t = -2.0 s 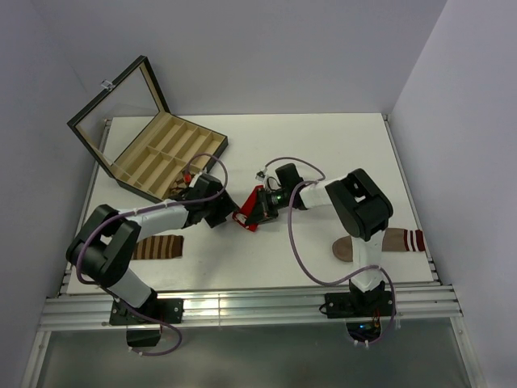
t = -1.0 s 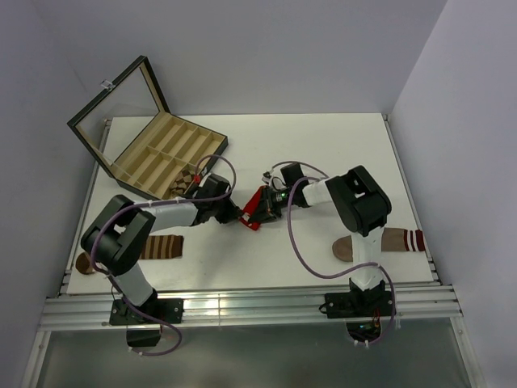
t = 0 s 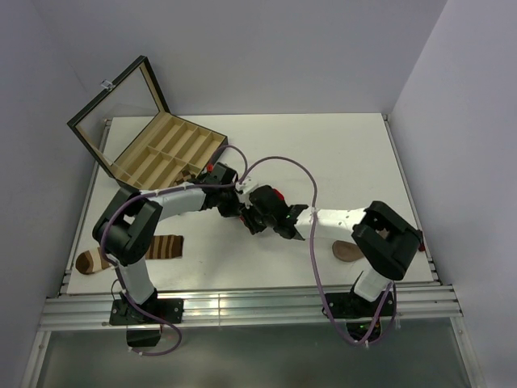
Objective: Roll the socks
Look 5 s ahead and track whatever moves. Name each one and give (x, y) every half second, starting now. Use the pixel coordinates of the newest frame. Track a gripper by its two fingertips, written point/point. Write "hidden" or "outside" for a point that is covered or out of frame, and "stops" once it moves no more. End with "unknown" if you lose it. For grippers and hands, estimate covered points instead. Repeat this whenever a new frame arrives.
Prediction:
robot's left gripper: (243, 213)/(244, 213) (242, 214)/(244, 213) (232, 218)/(246, 209) (234, 219)/(247, 209) (243, 214)/(249, 209) (245, 213)/(248, 211) (244, 213)/(247, 212) (244, 213)/(247, 212) (244, 213)/(247, 211) (240, 211)/(245, 208) (228, 219)/(242, 207)

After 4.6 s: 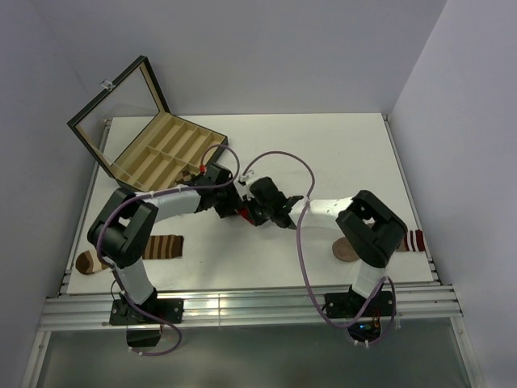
red sock: (259, 208) (259, 209) (263, 211) (264, 212) (263, 212) (260, 211) (257, 209) (248, 210) stops
robot's left gripper: (236, 213)/(246, 207) (227, 218)/(243, 205) (239, 220)/(251, 210) (252, 215)/(253, 214) (249, 214)/(249, 214) (243, 213)/(244, 213) (240, 211)/(242, 210) (223, 216)/(239, 204) (225, 221)/(238, 210) (231, 219)/(237, 213) (236, 215)/(239, 213)
robot's right gripper: (250, 217)/(250, 217) (256, 221)/(256, 221) (258, 222)/(258, 222) (259, 222)/(259, 222) (258, 217)/(265, 215) (248, 227)/(255, 221) (250, 222)/(250, 222) (248, 219)/(248, 219) (247, 224)/(247, 224) (247, 225)/(247, 225) (249, 215)/(255, 214)

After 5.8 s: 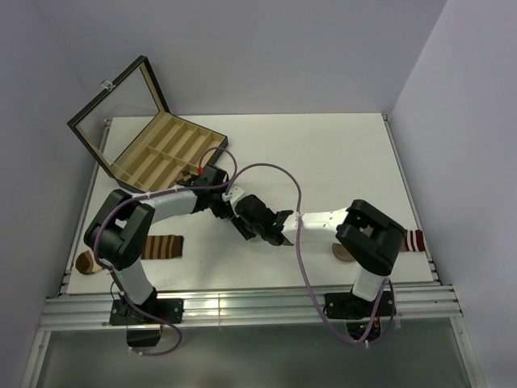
robot's left gripper: (237, 214)/(241, 212) (237, 211)/(240, 210) (226, 219)/(243, 207) (228, 223)/(243, 212) (242, 215)/(244, 214) (245, 213)/(245, 212) (245, 213)/(246, 212) (245, 213)/(246, 212) (237, 218)/(250, 209) (232, 221)/(246, 210) (237, 219)/(246, 212)
robot's right gripper: (241, 227)/(248, 220) (245, 221)/(245, 221) (248, 221)/(248, 221) (249, 223)/(249, 223) (249, 221)/(250, 221) (251, 218)/(258, 215) (248, 224)/(257, 217) (249, 224)/(253, 221) stops

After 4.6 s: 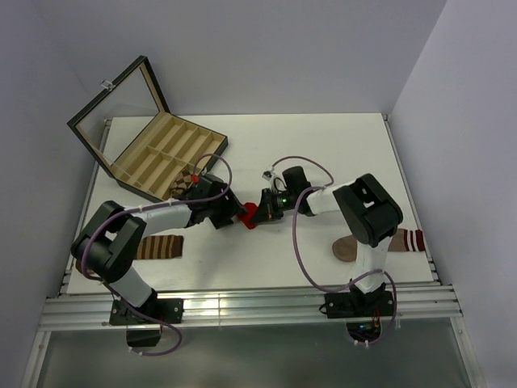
robot's left gripper: (233, 221)/(246, 210) (239, 218)/(246, 212) (243, 216)/(248, 211) (243, 215)/(248, 212) (242, 214)/(247, 210) (237, 214)/(249, 206) (232, 219)/(245, 210) (238, 218)/(245, 213) (243, 216)/(249, 212) stops
robot's right gripper: (251, 222)/(251, 222) (251, 223)/(251, 223) (252, 216)/(259, 213) (248, 225)/(257, 218) (247, 224)/(256, 216) (250, 219)/(250, 219) (248, 223)/(248, 223) (248, 223)/(251, 223) (243, 220)/(252, 212) (244, 225)/(253, 217) (249, 217)/(249, 217)

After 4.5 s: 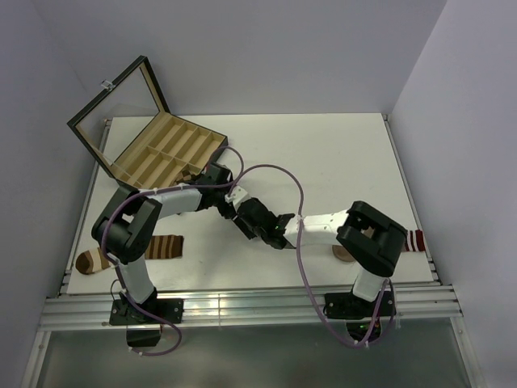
red sock: hidden (245, 215) (243, 217) (244, 216) (244, 214) (237, 203) (208, 156) (170, 157) (164, 170) (164, 177) (164, 179)
robot's left gripper: (243, 215)/(250, 211) (240, 214)/(250, 208) (235, 219)/(246, 210) (236, 219)/(246, 211) (241, 216)/(247, 211) (235, 207)/(242, 204) (205, 147)/(212, 147) (168, 152)/(176, 153) (163, 164)/(170, 166) (164, 174)/(171, 176) (165, 178)/(172, 180)
robot's right gripper: (245, 224)/(253, 217) (250, 217)/(250, 217) (247, 219)/(247, 219) (246, 219)/(246, 219) (246, 217)/(249, 219) (262, 200)/(273, 199) (283, 185)/(303, 180) (281, 194)/(300, 187) (279, 196)/(298, 189) stops

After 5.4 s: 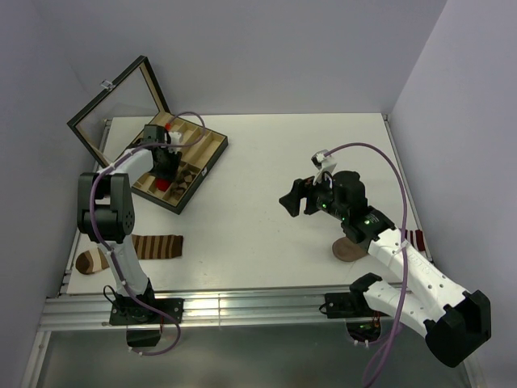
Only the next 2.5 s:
robot's left gripper: (163, 176)/(174, 179) (163, 174)/(175, 177) (168, 168)/(178, 170) (168, 169)/(179, 170) (130, 132)/(152, 128) (43, 171)/(79, 153)
robot's right gripper: (280, 199)/(299, 191) (280, 200)/(298, 193) (280, 202)/(298, 195) (282, 200)/(299, 194) (304, 172)/(327, 169) (353, 166)/(384, 169)

